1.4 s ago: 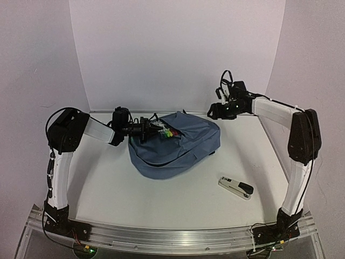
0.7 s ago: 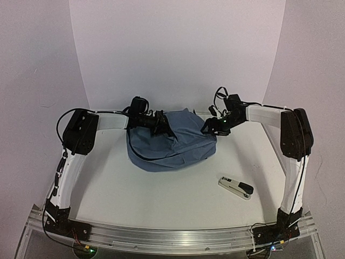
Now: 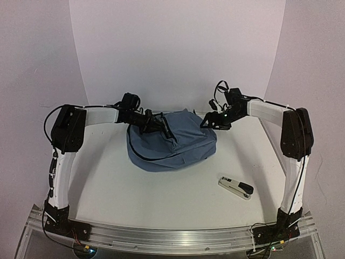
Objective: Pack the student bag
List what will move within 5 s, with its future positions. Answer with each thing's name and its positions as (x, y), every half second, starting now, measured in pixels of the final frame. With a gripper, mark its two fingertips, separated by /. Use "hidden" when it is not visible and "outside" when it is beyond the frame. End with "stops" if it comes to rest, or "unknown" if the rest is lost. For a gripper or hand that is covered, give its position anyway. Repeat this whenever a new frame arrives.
beige and black stapler: (236, 188) (236, 188) (236, 188) (236, 188) (230, 185) (190, 188) (179, 190) (176, 190) (177, 191) (177, 183) (177, 169)
robot's left gripper: (162, 129)/(164, 126) (170, 128)/(171, 126) (150, 122)/(158, 111) (140, 134)/(153, 120) (132, 118)/(146, 106) (124, 123)/(140, 111) (129, 126)/(146, 119) (167, 175)/(182, 183) (172, 187)/(182, 199) (172, 191)/(179, 200) (175, 190)/(179, 195)
robot's right gripper: (201, 127)/(213, 128) (201, 127)/(214, 128) (217, 136)/(228, 130) (237, 185)/(243, 173) (243, 187)/(244, 182) (200, 188)/(199, 183) (185, 178)/(186, 156) (221, 128)/(235, 120) (221, 124)/(236, 119) (221, 124)/(236, 120) (220, 119)/(235, 115)

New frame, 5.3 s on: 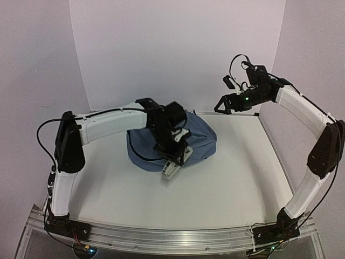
blue backpack: (170, 141) (170, 141) (170, 141) (170, 141) (171, 141) (172, 143) (174, 144) (175, 145) stops
beige and black stapler: (177, 162) (148, 140) (140, 130) (145, 129) (157, 132) (170, 135) (173, 134) (174, 135) (171, 139) (168, 142) (172, 139)
robot's left gripper: (175, 163)/(181, 165) (143, 135)/(149, 132) (140, 132)/(144, 127) (147, 132)/(150, 127) (161, 135)/(164, 130) (173, 138)/(175, 133) (177, 137)/(179, 132) (181, 133)/(183, 128) (171, 138)/(178, 128) (165, 146)/(172, 137) (166, 147)/(168, 144)
robot's right gripper: (215, 110)/(229, 108) (177, 113)/(192, 106) (163, 130)/(173, 123) (173, 125)/(173, 125) (178, 118)/(178, 118) (178, 122)/(178, 122) (179, 125)/(179, 125) (181, 127)/(181, 127) stops

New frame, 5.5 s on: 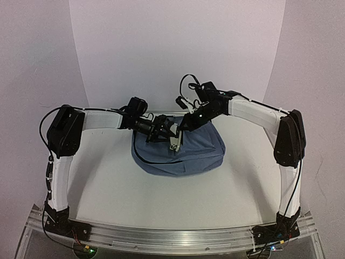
robot's left gripper: (172, 139)/(174, 136) (176, 140)/(177, 137) (176, 143)/(177, 139) (179, 139)/(180, 135) (180, 134)/(181, 130) (181, 137)/(183, 131) (171, 136)/(176, 130) (176, 136)/(177, 135) (183, 135)/(185, 133) (172, 140)/(175, 136) (182, 135)/(183, 133)

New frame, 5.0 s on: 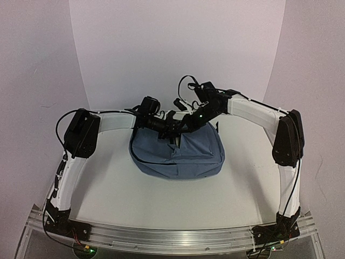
robot's left gripper: (183, 135)/(184, 134) (178, 138)/(183, 134) (169, 142)/(174, 138) (182, 141)/(183, 140) (170, 145)/(177, 140) (155, 131)/(162, 126) (163, 136)/(169, 132) (169, 139)/(170, 139) (162, 142)/(167, 139) (170, 138)/(170, 138) (174, 130)/(174, 130)
robot's right gripper: (178, 132)/(178, 132) (178, 132)/(178, 132) (178, 132)/(178, 132) (178, 132)/(178, 132) (177, 138)/(178, 137) (171, 147)/(178, 144) (173, 145)/(180, 142) (194, 129)/(202, 127) (202, 133)/(209, 131) (210, 142)/(218, 141) (206, 154)/(214, 153)

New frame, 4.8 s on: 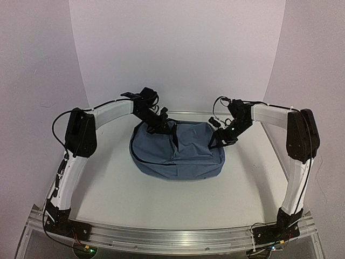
blue backpack: (177, 150) (169, 153) (168, 155) (168, 156) (168, 156) (168, 156) stops
robot's left gripper: (171, 134)/(171, 134) (174, 134)/(174, 134) (167, 135)/(170, 134) (139, 135)/(151, 130) (123, 158)/(136, 151) (122, 156)/(133, 150) (124, 133)/(135, 127) (137, 121)/(150, 117) (180, 109)/(188, 116) (181, 119)/(185, 128) (182, 122)/(186, 130)
robot's right gripper: (209, 148)/(217, 147) (192, 165)/(200, 163) (191, 124)/(198, 122) (180, 131)/(190, 132) (176, 126)/(186, 129) (178, 131)/(180, 132) (178, 122)/(179, 123) (180, 119)/(180, 120) (180, 116)/(180, 117) stops

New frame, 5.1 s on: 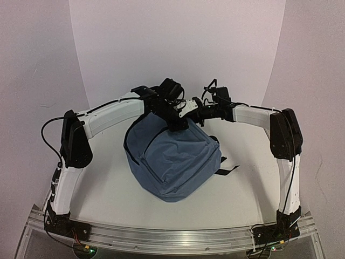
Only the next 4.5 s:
blue backpack: (170, 154) (170, 154) (174, 153) (179, 152) (180, 153) (181, 156) (175, 157) (172, 157) stops
robot's left gripper: (183, 123)/(186, 128) (182, 123)/(182, 124) (161, 128)/(161, 128) (149, 146)/(149, 146) (149, 152)/(149, 152) (144, 152)/(154, 153) (119, 140)/(133, 134) (119, 146)/(133, 140) (130, 144)/(131, 143) (123, 153)/(133, 147)
robot's right gripper: (179, 116)/(179, 117) (180, 115)/(181, 116) (184, 113)/(184, 114) (189, 113)/(190, 114) (191, 117)/(191, 118) (197, 125)/(197, 125) (185, 125)/(186, 125) (177, 121)/(189, 114) (198, 152)/(209, 147) (204, 141)/(213, 137)

